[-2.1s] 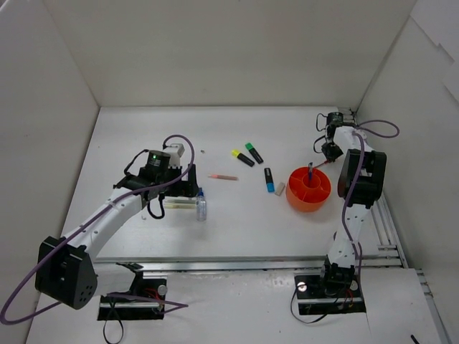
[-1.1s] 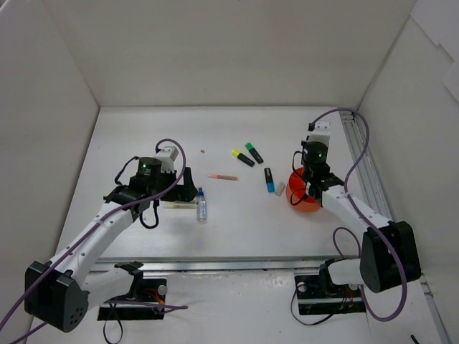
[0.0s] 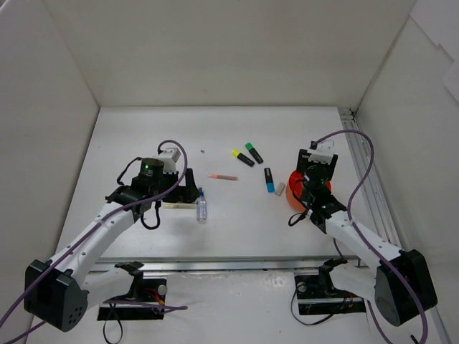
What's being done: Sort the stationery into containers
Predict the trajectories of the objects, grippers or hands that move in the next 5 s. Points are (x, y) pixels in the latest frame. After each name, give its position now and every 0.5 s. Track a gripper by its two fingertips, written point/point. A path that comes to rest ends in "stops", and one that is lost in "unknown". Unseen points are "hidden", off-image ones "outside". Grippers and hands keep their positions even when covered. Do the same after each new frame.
slim orange highlighter pen: (223, 177) (223, 177) (223, 177) (223, 177) (223, 178) (231, 183) (264, 156) hidden hidden hidden hidden
robot's left gripper: (176, 192)/(200, 194) (176, 193)/(200, 193) (170, 198)/(194, 194) (162, 203)/(187, 198) (158, 204)/(183, 198) (158, 204)/(182, 198) (160, 206)/(184, 201) (162, 206)/(185, 201) (162, 207)/(186, 201) (162, 207)/(186, 201) (156, 218)/(176, 202)
robot's right gripper: (308, 155)/(325, 158) (295, 136)/(326, 141) (236, 172)/(259, 158) (216, 182)/(228, 163) (211, 182)/(219, 169) (219, 183)/(221, 181) (266, 158)/(269, 157) (290, 158)/(292, 158) (289, 163)/(292, 162) (284, 167)/(299, 163) (264, 174)/(289, 162)

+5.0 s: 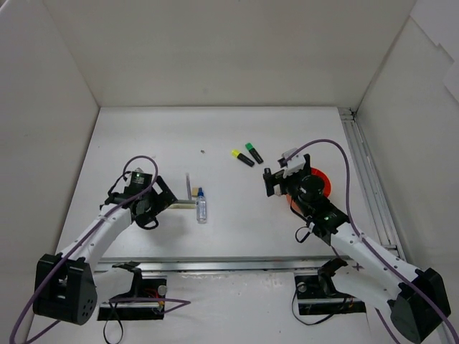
slim pale yellow highlighter pen: (180, 206) (180, 206) (180, 206) (180, 209) (182, 208) (190, 200) (206, 200) (218, 201) (218, 200) hidden hidden
robot's left gripper: (156, 217)/(176, 202) (155, 219)/(168, 202) (164, 216)/(174, 203) (169, 215)/(177, 205) (173, 211)/(175, 209) (184, 194)/(186, 193) (213, 195)/(215, 196) (223, 193)/(225, 195) (224, 193)/(225, 194) (217, 184)/(234, 201) (181, 191)/(206, 194)
robot's right gripper: (264, 174)/(290, 161) (269, 176)/(295, 166) (272, 174)/(300, 165) (273, 174)/(301, 165) (273, 174)/(300, 166) (267, 178)/(294, 167) (241, 181)/(262, 170) (222, 187)/(236, 182) (222, 185)/(225, 185) (230, 178)/(232, 178) (295, 167)/(299, 167)

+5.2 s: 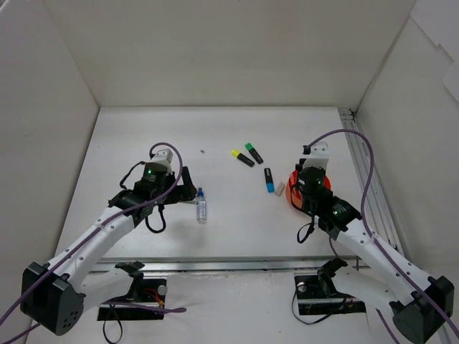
slim grey-green highlighter pen: (181, 201) (181, 201) (181, 201) (181, 201) (181, 201) (180, 204) (183, 202) (203, 194) (221, 202) stops
robot's left gripper: (171, 194)/(196, 191) (163, 198)/(186, 188) (160, 207)/(181, 193) (163, 215)/(178, 197) (164, 209)/(175, 195) (170, 204)/(171, 203) (168, 205)/(169, 203) (208, 182)/(210, 183) (226, 194)/(228, 196) stops
robot's right gripper: (305, 169)/(308, 169) (302, 172)/(306, 172) (291, 172)/(316, 172) (287, 171)/(316, 171) (287, 172)/(316, 171) (286, 172)/(315, 172) (276, 177)/(304, 172) (246, 183)/(269, 172) (231, 185)/(251, 176) (229, 182)/(239, 179) (226, 183)/(229, 182)

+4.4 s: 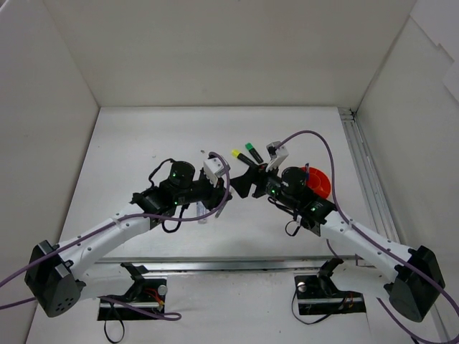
slim grey-green highlighter pen: (224, 202) (223, 202) (223, 201) (222, 198) (225, 196) (250, 185) (302, 171) hidden hidden hidden hidden
robot's left gripper: (230, 194)/(232, 196) (229, 194)/(231, 196) (228, 192)/(230, 194) (227, 188)/(229, 190) (226, 188)/(228, 190) (215, 181)/(233, 194) (174, 183)/(198, 183) (173, 192)/(196, 188) (176, 195)/(195, 190) (177, 185)/(191, 180) (180, 190)/(188, 188)
robot's right gripper: (230, 180)/(244, 176) (228, 182)/(232, 181) (225, 184)/(233, 182) (227, 184)/(232, 183) (225, 182)/(227, 182) (250, 174)/(253, 173) (309, 157)/(313, 157) (302, 168)/(305, 168) (285, 173)/(314, 172) (282, 174)/(310, 172) (282, 175)/(310, 173)

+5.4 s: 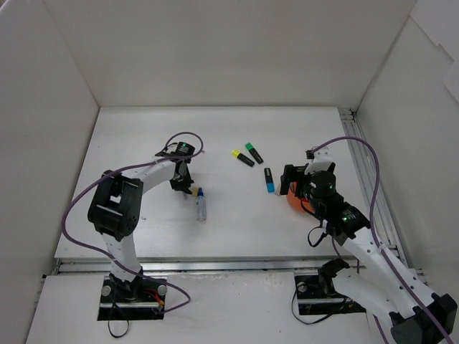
slim orange highlighter pen: hidden hidden (294, 181) hidden hidden hidden (293, 181) (297, 178) (301, 174) (306, 171) (306, 171)
slim pale yellow highlighter pen: hidden hidden (293, 182) hidden hidden hidden (292, 181) (297, 177) (302, 173) (307, 170) (307, 170)
slim grey-green highlighter pen: hidden hidden (294, 180) hidden hidden hidden (293, 180) (296, 177) (300, 173) (303, 171) (303, 171)
slim lilac highlighter pen: (185, 186) (204, 193) hidden hidden (257, 184) hidden hidden hidden hidden (304, 170) (304, 170)
clear bottle with blue cap: (202, 205) (202, 205) (202, 205) (202, 205) (202, 205) (202, 205) (202, 205) (202, 205) (202, 205) (202, 205) (210, 198)
robot's left gripper: (184, 190)/(185, 190) (209, 188)/(211, 188) (229, 195)/(230, 196) (233, 197)/(235, 199) (221, 183)/(243, 199) (187, 186)/(212, 190) (186, 189)/(210, 192) (186, 196)/(209, 198) (188, 208)/(211, 210) (198, 214)/(211, 215) (204, 209)/(209, 210)
robot's right gripper: (282, 176)/(310, 174) (261, 180)/(286, 176) (232, 179)/(253, 178) (237, 181)/(241, 181) (260, 169)/(263, 169) (304, 168)/(308, 169) (309, 167)/(312, 167) (296, 169)/(307, 171) (290, 168)/(318, 173) (288, 173)/(316, 176) (281, 176)/(308, 175)

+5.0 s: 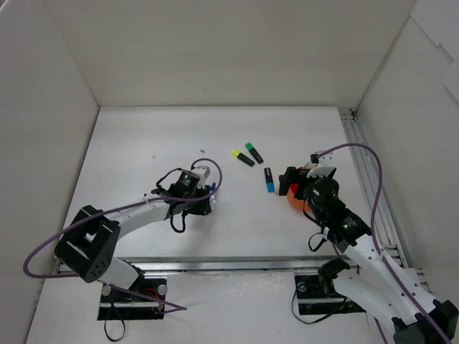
clear bottle with blue cap: (210, 198) (224, 190) (235, 200) (247, 193) (272, 183) hidden hidden hidden hidden hidden hidden
robot's left gripper: (204, 209)/(210, 210) (216, 201)/(221, 205) (224, 210)/(229, 215) (224, 202)/(229, 206) (206, 194)/(231, 205) (170, 193)/(196, 191) (174, 197)/(198, 195) (177, 197)/(201, 195) (181, 197)/(203, 196) (187, 195)/(204, 195) (199, 195)/(200, 195)
robot's right gripper: (280, 176)/(307, 175) (247, 183)/(269, 177) (229, 179)/(249, 177) (231, 181)/(234, 180) (265, 173)/(270, 173) (294, 171)/(300, 171) (301, 169)/(308, 170) (298, 176)/(304, 176) (290, 172)/(319, 175) (288, 170)/(317, 171) (285, 172)/(314, 173)

